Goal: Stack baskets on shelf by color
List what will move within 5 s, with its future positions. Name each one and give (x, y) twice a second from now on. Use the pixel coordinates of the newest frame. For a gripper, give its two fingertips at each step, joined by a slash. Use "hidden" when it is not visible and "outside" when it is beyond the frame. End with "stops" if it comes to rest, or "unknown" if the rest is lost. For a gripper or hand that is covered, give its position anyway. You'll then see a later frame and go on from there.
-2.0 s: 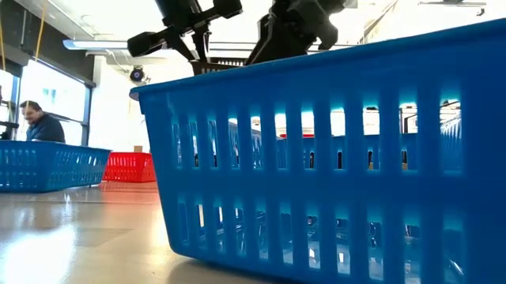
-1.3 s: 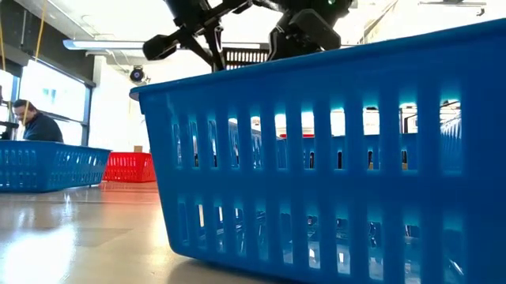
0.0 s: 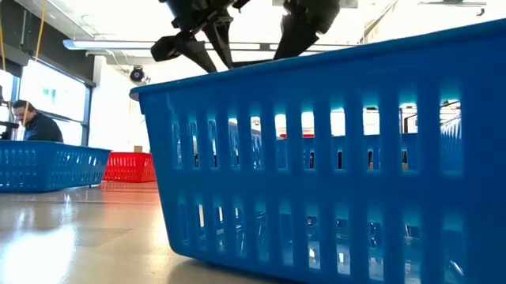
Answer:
black plastic basket: (261, 86) (293, 93) (314, 81) hidden hidden (431, 104) (428, 116) (425, 129) (425, 141) (423, 142) (421, 146)
robot's left gripper: (219, 77)/(230, 70) (215, 57)/(224, 51) (210, 43)/(215, 37) (210, 43)/(215, 38) (208, 48)/(214, 43) (208, 48)/(214, 43) (210, 47)/(216, 42) (212, 45)/(218, 40) stops
robot's right gripper: (271, 88)/(271, 88) (289, 91)/(289, 91) (310, 84)/(310, 84) (363, 72)/(363, 72) (403, 87)/(403, 87) (430, 109)/(430, 109) (431, 132)/(431, 132) (429, 135)/(429, 135) (428, 142)/(428, 142) (427, 141)/(426, 141) (430, 138)/(426, 136)

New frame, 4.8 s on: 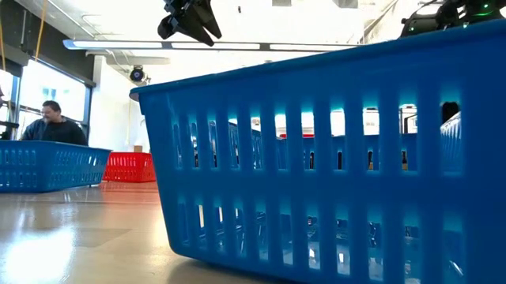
robot's left gripper: (213, 44)/(219, 38) (214, 43)/(220, 37) (215, 42)/(222, 36) (216, 42)/(222, 35) (216, 42)/(222, 35) (214, 43)/(221, 37) (208, 45)/(213, 43) (198, 46)/(203, 45) (192, 50)/(197, 50) stops
robot's right gripper: (431, 142)/(426, 139) (426, 131)/(424, 130) (446, 139)/(443, 139) (449, 150)/(448, 149) (443, 145)/(443, 144) (383, 109)/(387, 110) (381, 124)/(387, 124) (386, 143)/(393, 142) (388, 153)/(394, 151) (384, 154)/(390, 152) (378, 137)/(384, 136)

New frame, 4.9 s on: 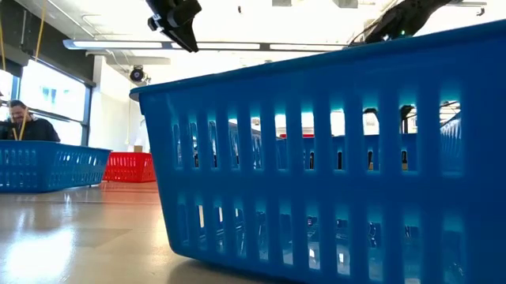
red plastic basket: (130, 166) (130, 166) (130, 166) (130, 166) (130, 166) (130, 166) (130, 166) (130, 166) (142, 132) (165, 78) (180, 51)
robot's left gripper: (192, 50)/(196, 51) (179, 64)/(182, 63) (160, 95)/(163, 94) (130, 119)/(137, 120) (120, 138)/(129, 138) (117, 148)/(126, 149) (113, 164)/(123, 165) (120, 162)/(120, 162) (134, 127)/(134, 127) (154, 74)/(155, 74) (165, 53)/(165, 53)
robot's right gripper: (382, 141)/(388, 140) (358, 114)/(364, 114) (343, 101)/(349, 103) (344, 93)/(349, 96) (334, 87)/(339, 91) (325, 81)/(329, 85) (324, 81)/(328, 85) (318, 76)/(322, 81) (317, 73)/(319, 77) (310, 67)/(312, 71) (280, 10)/(282, 19)

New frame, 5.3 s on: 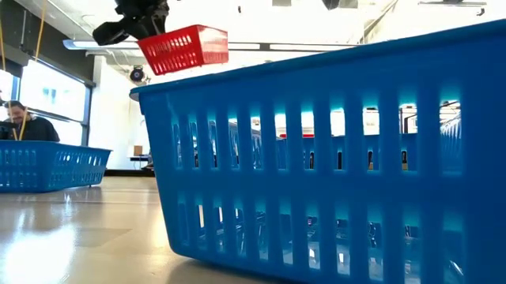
red plastic basket: (183, 50) (187, 73) (191, 96) (191, 94) (195, 89) (201, 95) (212, 97) (223, 98) (239, 105) (261, 106) (285, 86)
robot's left gripper: (169, 59)/(169, 59) (176, 87)/(176, 87) (176, 95)/(176, 95) (177, 94)/(177, 94) (178, 93)/(178, 93) (185, 101)/(185, 101) (201, 99)/(201, 99) (207, 96)/(208, 95) (204, 99)/(214, 94) (205, 101)/(214, 95) (204, 83)/(210, 77)
robot's right gripper: outside outside outside (236, 3)/(236, 7) (219, 58)/(218, 60) (211, 59)/(212, 61) (229, 100)/(229, 100) (239, 110)/(240, 110) (244, 114)/(244, 114) (259, 105)/(259, 105) (282, 86)/(282, 86)

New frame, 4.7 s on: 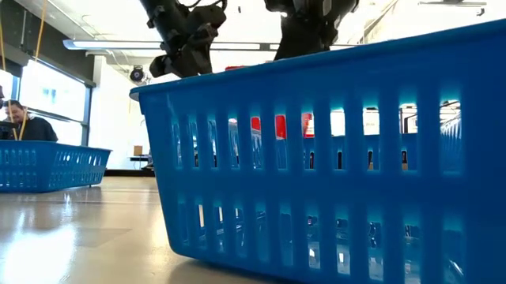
red plastic basket: (269, 103) (296, 75) (315, 57) (319, 55) hidden (312, 115) (304, 125) (304, 128) (304, 139) (304, 144) (304, 144)
robot's left gripper: (205, 92)/(212, 86) (205, 82)/(211, 77) (206, 82)/(212, 77) (206, 82)/(213, 77) (206, 82)/(213, 77) (206, 82)/(213, 77) (206, 82)/(213, 77) (206, 82)/(213, 77) (206, 82)/(213, 77) (201, 84)/(205, 79) (178, 76)/(178, 70)
robot's right gripper: (267, 100)/(267, 100) (297, 77)/(297, 77) (323, 58)/(323, 58) (317, 72)/(317, 72) (314, 100)/(314, 100) (311, 115)/(311, 115) (307, 125)/(307, 125) (306, 126)/(305, 125) (314, 110)/(314, 110) (315, 68)/(317, 76) outside

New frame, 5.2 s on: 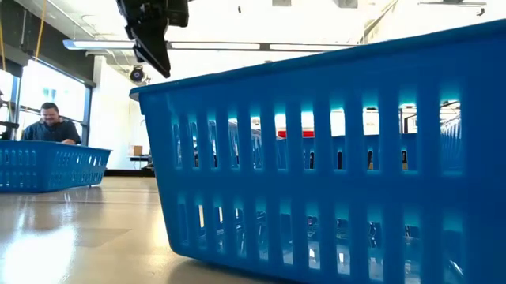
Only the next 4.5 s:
blue plastic basket: (332, 158) (332, 158) (332, 158) (332, 158) (332, 158) (332, 158) (349, 157) (367, 156) (411, 107) (410, 60)
robot's right gripper: outside outside outside outside outside (435, 43)/(476, 53) (417, 157)/(489, 170) (429, 216)/(464, 221) outside (434, 54)/(434, 54)

